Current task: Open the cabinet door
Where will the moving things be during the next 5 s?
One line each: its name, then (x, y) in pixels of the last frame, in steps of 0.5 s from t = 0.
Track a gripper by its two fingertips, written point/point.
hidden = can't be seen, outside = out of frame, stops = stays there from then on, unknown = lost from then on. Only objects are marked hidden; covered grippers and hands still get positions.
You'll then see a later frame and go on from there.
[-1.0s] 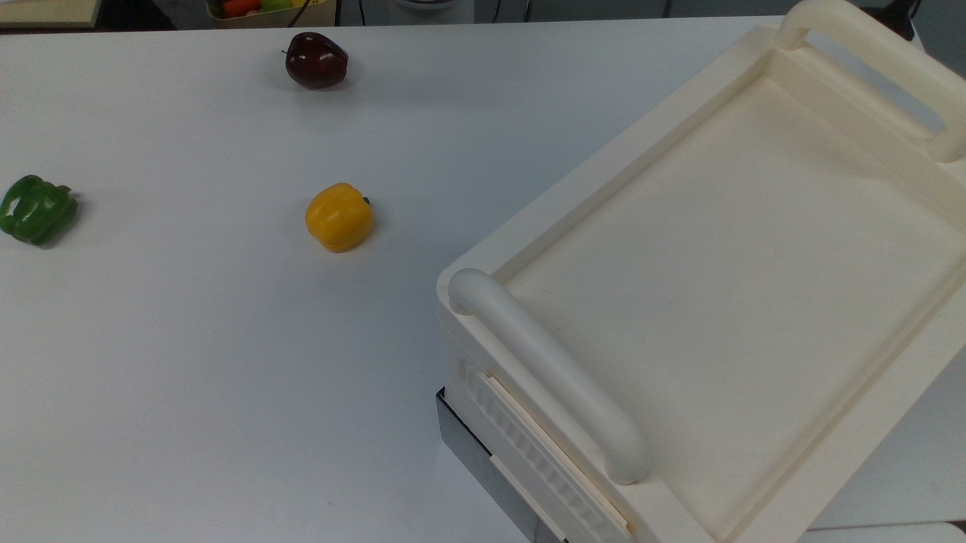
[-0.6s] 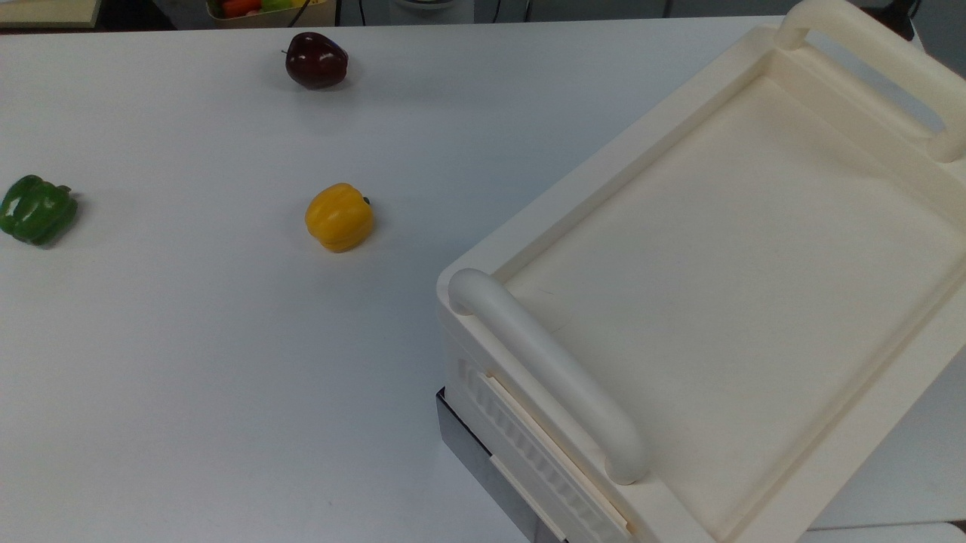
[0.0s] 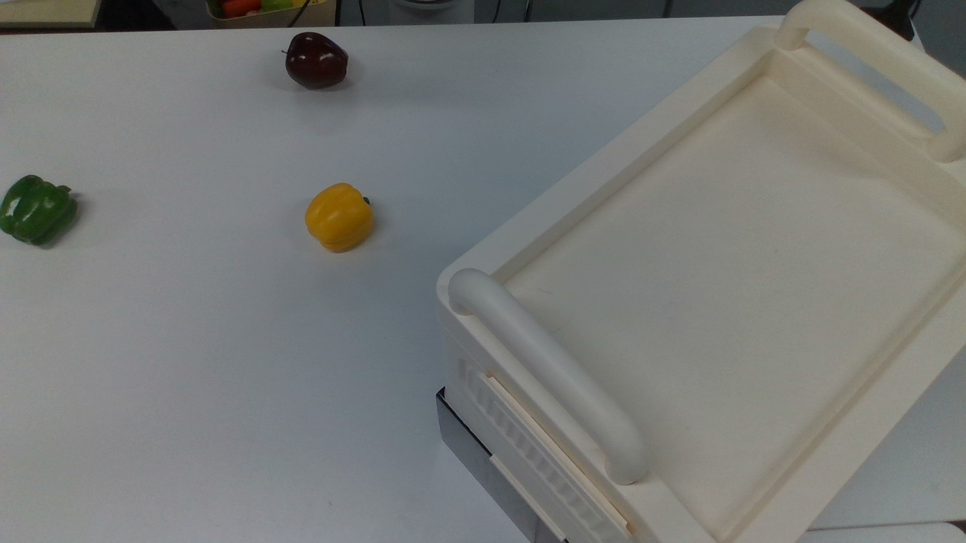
black robot gripper: outside outside outside (255, 14)/(344, 0) (305, 37)/(396, 11) (433, 68)/(518, 31) (556, 101)/(626, 64) (617, 132)/(675, 98) (642, 149)/(690, 118) (654, 150)/(687, 128) (641, 135)/(666, 117)

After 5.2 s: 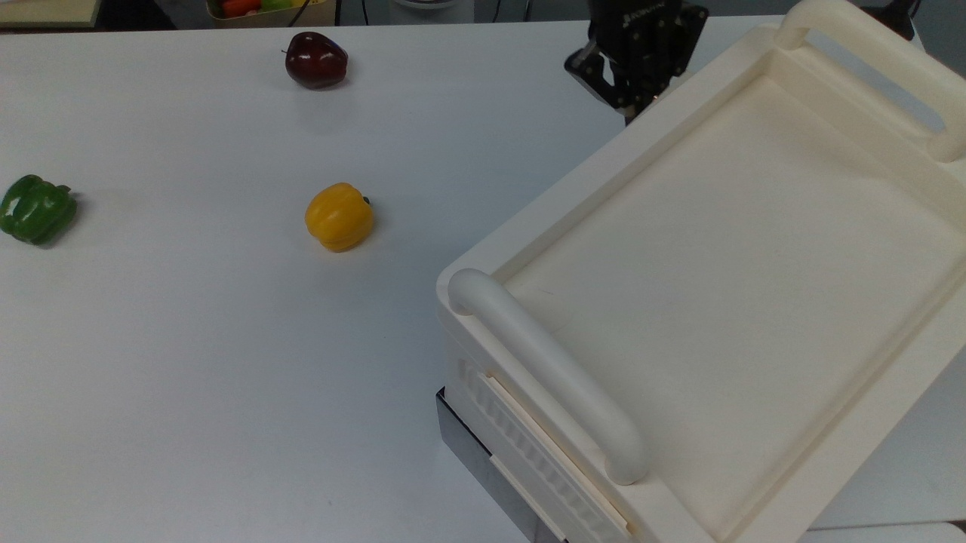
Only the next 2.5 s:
white cabinet door with copper handle: hidden (512, 173) (442, 177) (390, 192) (364, 206) (359, 210)
black robot gripper: (632, 128)/(657, 110) (478, 75)/(525, 53) (348, 29)/(429, 28) outside outside outside

